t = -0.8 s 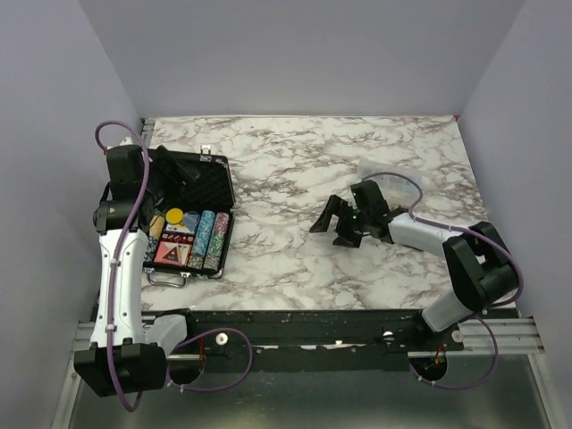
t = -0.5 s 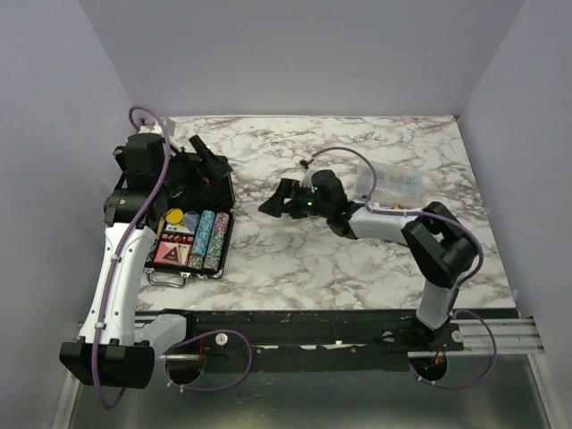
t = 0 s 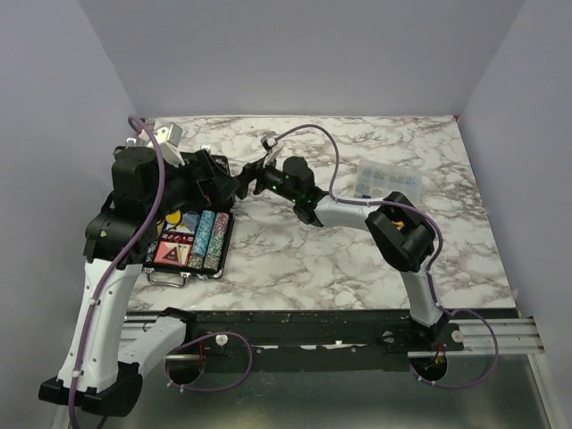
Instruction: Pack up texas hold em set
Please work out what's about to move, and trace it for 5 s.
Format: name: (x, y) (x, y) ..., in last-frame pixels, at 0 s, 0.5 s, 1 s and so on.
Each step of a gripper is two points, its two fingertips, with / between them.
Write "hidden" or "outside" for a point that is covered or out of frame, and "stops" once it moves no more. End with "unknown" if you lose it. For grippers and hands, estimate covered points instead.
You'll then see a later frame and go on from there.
black poker set case: (189, 215) (187, 215) (181, 227) (178, 234) stops
robot's left gripper: (207, 187)/(238, 181) (183, 190)/(218, 189) (176, 203)/(212, 201) (176, 212)/(212, 209) (186, 219)/(219, 209) (194, 242)/(205, 232) (190, 242)/(192, 240) (187, 242)/(188, 240) (186, 242)/(187, 241) (183, 241)/(184, 240) (173, 244)/(178, 237)
robot's right gripper: (223, 183)/(241, 170) (208, 183)/(219, 171) (200, 197)/(211, 185) (201, 223)/(218, 206) (223, 280)/(241, 255) (218, 273)/(221, 268) (204, 274)/(204, 274) (197, 279)/(197, 279) (200, 285)/(200, 285) (210, 272)/(210, 272) (201, 257)/(201, 257)

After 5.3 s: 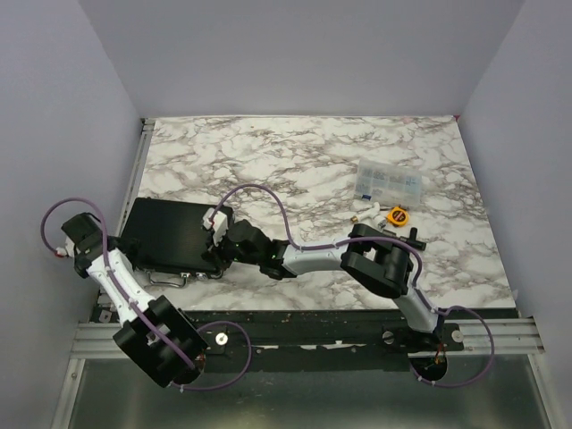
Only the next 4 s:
robot's left gripper: (137, 257)/(139, 248) (120, 265)/(120, 265) (125, 271)/(125, 271) (127, 284)/(127, 283) (135, 274)/(135, 274) (128, 261)/(128, 256) (131, 248)/(134, 235) (178, 194)/(199, 180) (218, 184)/(240, 184)
robot's right gripper: (201, 258)/(201, 258) (201, 258)/(201, 258) (201, 258)/(201, 258) (202, 258)/(202, 258) (202, 258)/(202, 258) (202, 258)/(202, 258) (200, 257)/(200, 257) (246, 215)/(248, 214) (346, 189)/(372, 191)

